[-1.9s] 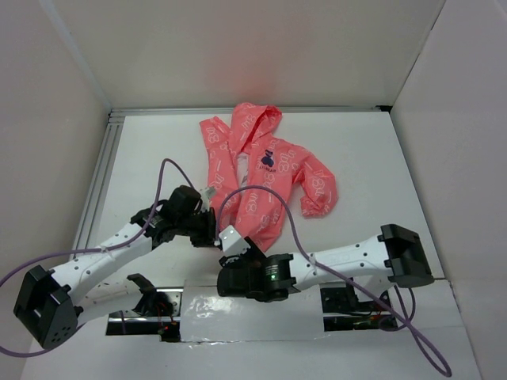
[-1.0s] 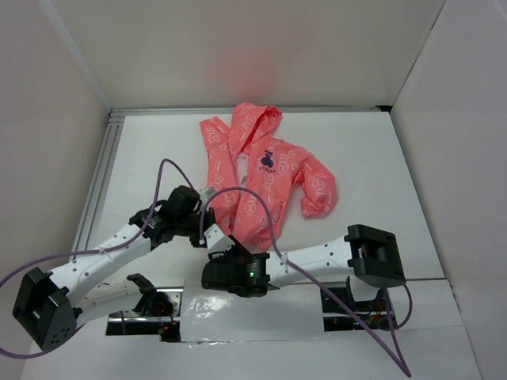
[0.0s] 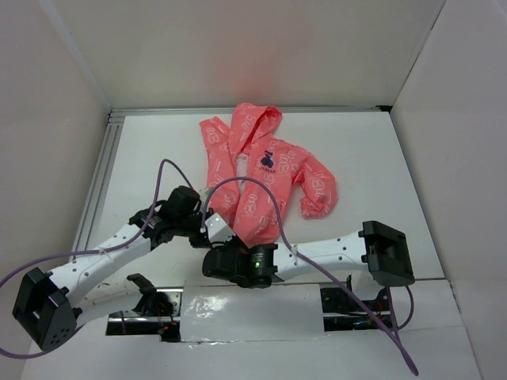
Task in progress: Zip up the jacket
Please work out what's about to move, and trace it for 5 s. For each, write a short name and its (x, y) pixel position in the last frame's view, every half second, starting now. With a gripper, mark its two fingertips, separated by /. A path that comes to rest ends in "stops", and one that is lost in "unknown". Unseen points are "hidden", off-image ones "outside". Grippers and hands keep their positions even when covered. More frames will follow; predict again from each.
robot's right gripper: (230, 245)/(230, 245) (225, 250)/(233, 243) (225, 248)/(233, 240) (233, 248)/(241, 240) (233, 245)/(250, 228) (229, 249)/(239, 237) (228, 252)/(237, 240) (230, 253)/(239, 242) stops

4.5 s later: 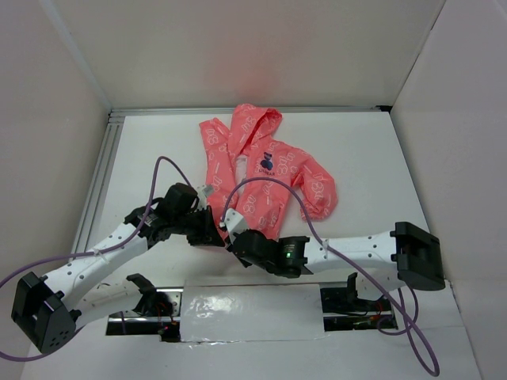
robot's right gripper: (235, 246)/(235, 246) (236, 244)/(236, 244) (234, 242)/(234, 242) (231, 242)/(232, 241) (228, 253)/(235, 245) (232, 249)/(233, 249) (233, 246)/(233, 246) (233, 245)/(233, 245) (230, 237)/(230, 237) stops

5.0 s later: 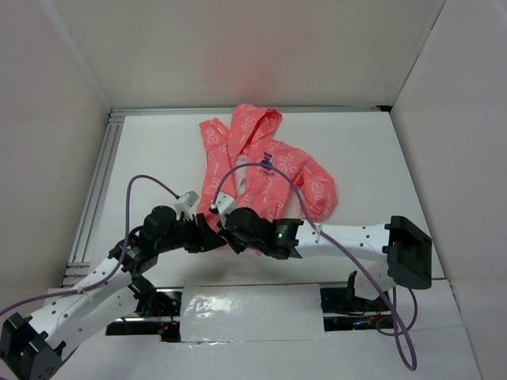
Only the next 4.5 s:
robot's left gripper: (218, 241)/(225, 241) (218, 239)/(223, 239) (222, 238)/(222, 238) (218, 236)/(218, 236) (216, 239)/(216, 239) (212, 241)/(212, 241) (204, 241)/(204, 241) (202, 235)/(202, 235) (177, 156)/(203, 147) (161, 173)/(187, 165)
robot's right gripper: (226, 236)/(226, 236) (226, 235)/(226, 235) (226, 235)/(226, 235) (224, 227)/(224, 227) (228, 206)/(228, 206) (243, 164)/(243, 164) (259, 145)/(259, 145) (267, 145)/(267, 145) (302, 131)/(328, 135) (334, 172)/(359, 182)

